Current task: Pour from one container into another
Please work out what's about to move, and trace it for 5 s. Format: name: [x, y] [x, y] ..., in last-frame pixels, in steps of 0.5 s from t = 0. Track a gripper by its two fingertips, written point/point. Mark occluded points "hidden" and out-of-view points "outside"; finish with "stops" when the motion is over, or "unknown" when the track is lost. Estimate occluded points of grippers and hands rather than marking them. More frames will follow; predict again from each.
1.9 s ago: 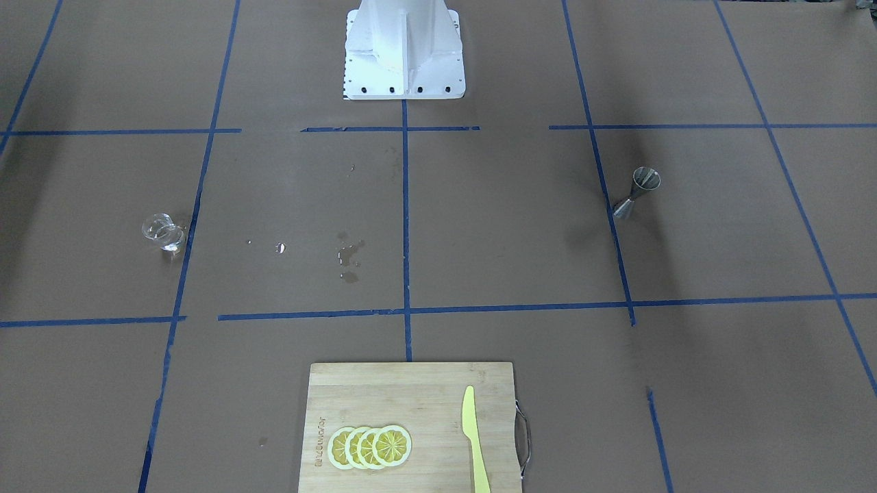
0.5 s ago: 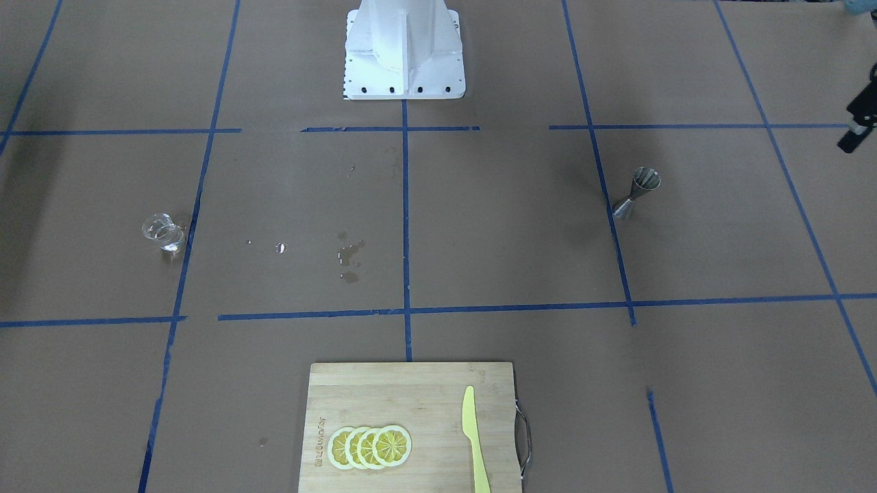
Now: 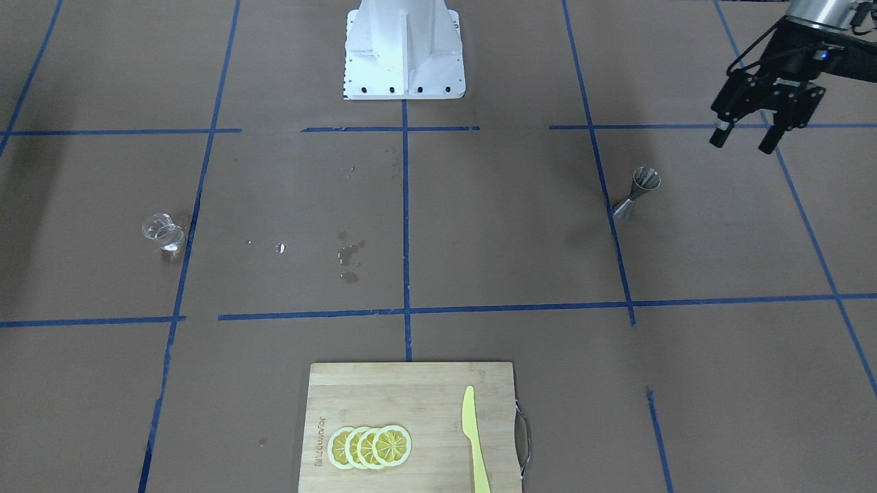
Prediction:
steel jigger: [637, 192] [637, 192] [637, 192] [637, 192] [637, 192] [637, 192] [637, 192] [637, 192] [634, 187] [631, 182] [625, 176]
robot's left gripper: [764, 151]/[718, 145] [678, 144]/[633, 141] [652, 143]/[608, 145] [653, 161]/[610, 167] [657, 176]/[616, 183] [657, 185]/[618, 192] [654, 194]/[621, 200] [652, 198]/[630, 203] [650, 201]/[628, 205] [640, 203]/[630, 205] [624, 185]/[613, 186]
robot's right gripper: outside outside outside [43, 93]/outside [79, 91]/[24, 93] [109, 94]/[55, 94] [111, 94]/[58, 93] [113, 94]/[59, 93] [112, 94]/[58, 93] [111, 94]/[57, 93] [115, 103]/[60, 101]

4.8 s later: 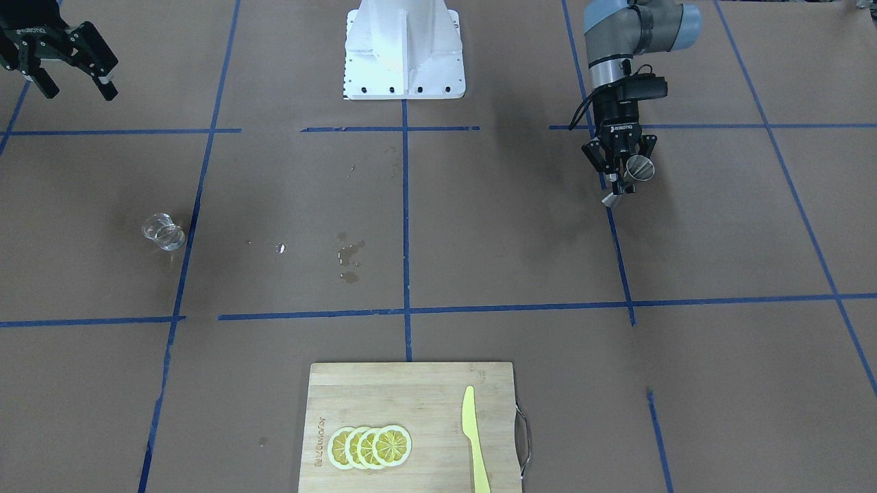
steel jigger: [629, 179] [620, 172] [612, 164] [606, 159] [606, 161] stops
robot's left gripper: [630, 194]/[620, 195] [617, 176]/[606, 176] [606, 172]/[595, 171] [605, 176]/[594, 175] stops
robot's right gripper: [111, 96]/[56, 95] [130, 116]/[73, 112] [159, 144]/[104, 144] [168, 168]/[115, 171] [178, 187]/[125, 192] [187, 202]/[135, 207] [195, 221]/[142, 224] [180, 239]/[126, 241] [187, 239]/[133, 244] [189, 239]/[135, 244] [194, 237]/[142, 242]

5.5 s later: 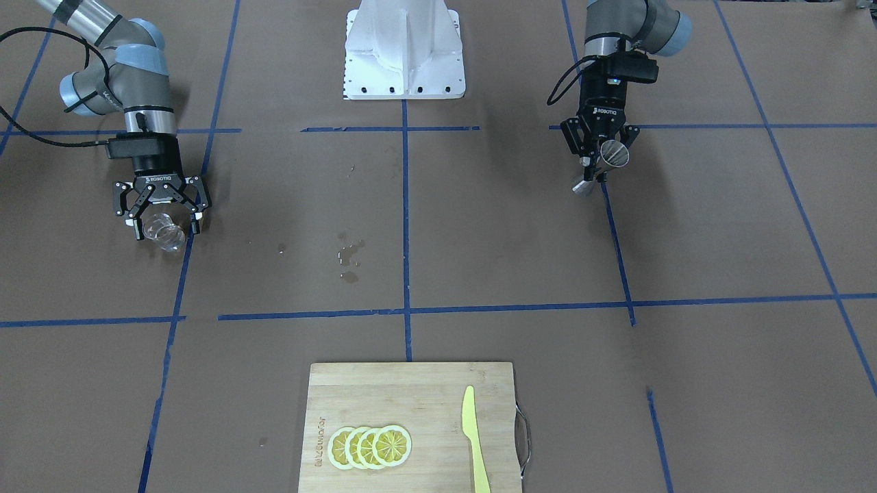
steel jigger: [602, 166] [601, 166] [600, 166] [598, 165] [584, 163] [528, 155] [472, 147] [431, 154] [411, 181] [396, 198] [384, 204]
small clear glass cup: [163, 231] [164, 231] [165, 231] [170, 227] [179, 218] [193, 204] [207, 190] [228, 179] [258, 172] [286, 166] [311, 161]
robot's left gripper: [601, 182]/[590, 181] [601, 182]/[590, 181] [601, 182]/[590, 181] [599, 182]/[588, 181] [589, 181]/[578, 179] [517, 179]/[506, 177] [452, 168]/[441, 163] [425, 164]/[416, 157] [413, 198]/[404, 190] [394, 223]/[386, 215] [383, 226]/[374, 218]
robot's right gripper: [196, 236]/[144, 241] [193, 239]/[148, 244] [191, 240]/[149, 244] [188, 242]/[160, 245] [198, 231]/[170, 237] [207, 217]/[177, 225] [228, 199]/[198, 211] [268, 181]/[238, 194] [283, 176]/[253, 188] [310, 172]/[283, 184] [337, 167]/[311, 179]

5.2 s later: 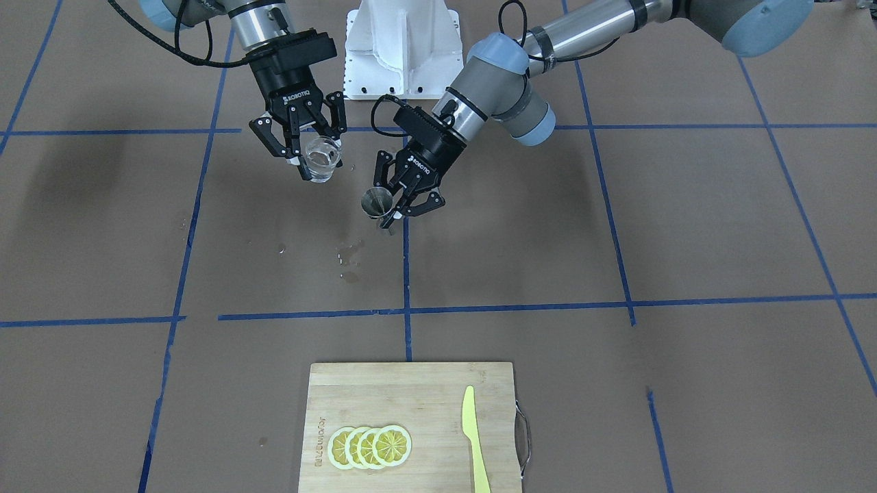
steel jigger: [380, 207] [370, 199] [367, 198] [364, 197] [362, 196] [361, 195] [361, 195] [360, 194] [360, 194] [363, 194] [372, 194]
small clear glass cup: [321, 159] [308, 178] [312, 183] [317, 186] [323, 190] [323, 188] [323, 186] [323, 184] [323, 183] [318, 180] [298, 171]
robot's left gripper: [379, 224]/[370, 216] [372, 218]/[364, 210] [365, 215]/[357, 207] stops
robot's right gripper: [337, 169]/[309, 181] [324, 186]/[294, 197] [328, 196]/[299, 207] [339, 198]/[311, 208] [335, 200]/[309, 210] [334, 201]/[310, 209] [335, 197]/[312, 204] [328, 200]/[308, 205] [328, 198]/[311, 202] [332, 195]/[313, 198] [334, 191]/[311, 195]

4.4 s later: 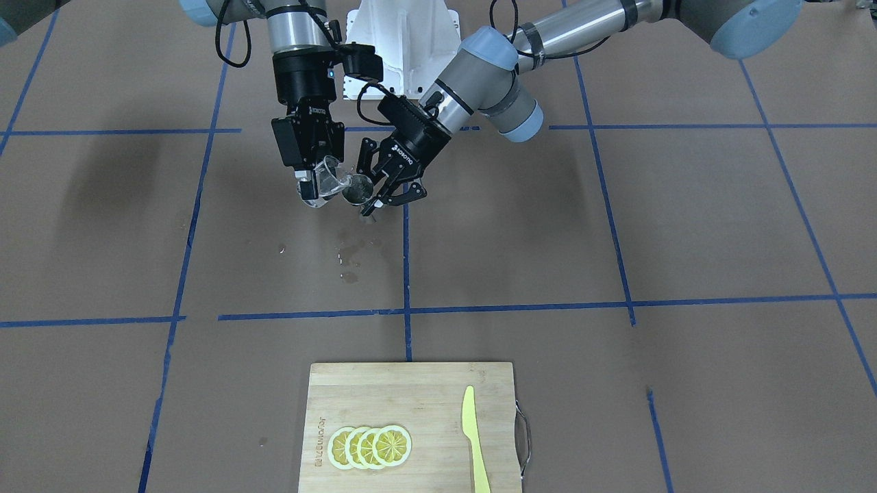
steel jigger: [360, 194] [369, 194] [379, 194] [388, 193] [456, 210] [517, 218] [567, 220] [605, 217] [642, 214] [661, 212] [662, 210]
small clear glass cup: [323, 182] [303, 173] [282, 165] [262, 156] [191, 164] [139, 170] [107, 173] [103, 176] stops
robot's left gripper: [363, 213]/[355, 205] [362, 211]/[354, 203] [366, 212]/[357, 204] [385, 213]/[376, 205] [445, 222]/[435, 214] [533, 237]/[520, 233] [606, 247]/[593, 245] [641, 242]/[630, 243] [658, 228]/[648, 229] [665, 226]/[654, 227] [666, 224]/[656, 225]
robot's right gripper: [330, 196]/[313, 199] [335, 192]/[313, 196] [323, 179]/[296, 183] [286, 168]/[252, 174] [212, 180]/[176, 185] [151, 190]/[118, 191] [119, 193]/[87, 192] stops

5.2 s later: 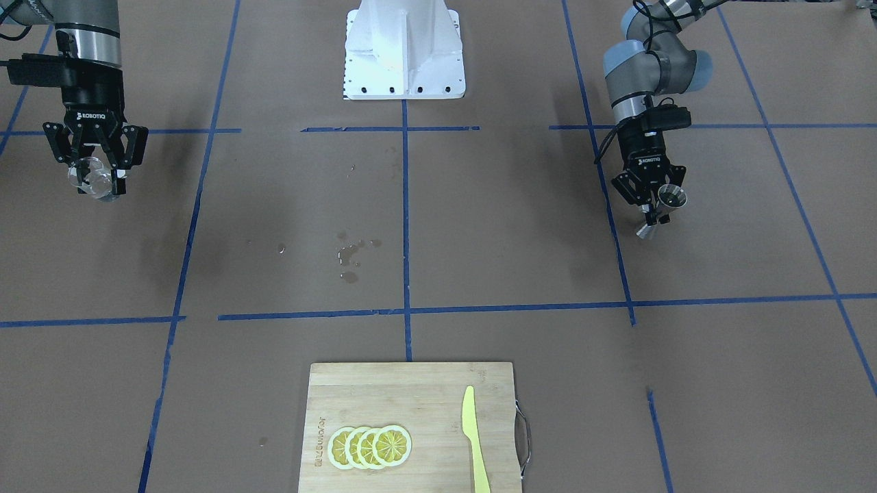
small clear glass cup: [97, 179] [96, 179] [95, 179] [95, 179] [98, 182] [103, 180] [109, 180] [115, 182] [122, 183] [144, 187] [159, 190]
robot's left gripper: [665, 223]/[654, 225] [659, 221]/[649, 223] [654, 221]/[644, 222] [654, 220]/[641, 221] [656, 219]/[637, 221] [665, 213]/[625, 218] [653, 211]/[610, 215] [656, 193]/[613, 195] [648, 165]/[604, 163] [655, 134]/[610, 128] [652, 126]/[607, 119]
robot's right gripper: [117, 196]/[87, 194] [117, 196]/[86, 194] [116, 196]/[86, 195] [115, 198]/[84, 196] [116, 200]/[87, 198] [126, 198]/[97, 196] [132, 199]/[104, 197] [136, 198]/[108, 197] [139, 200]/[112, 199] [156, 203]/[130, 202] [180, 208]/[155, 207]

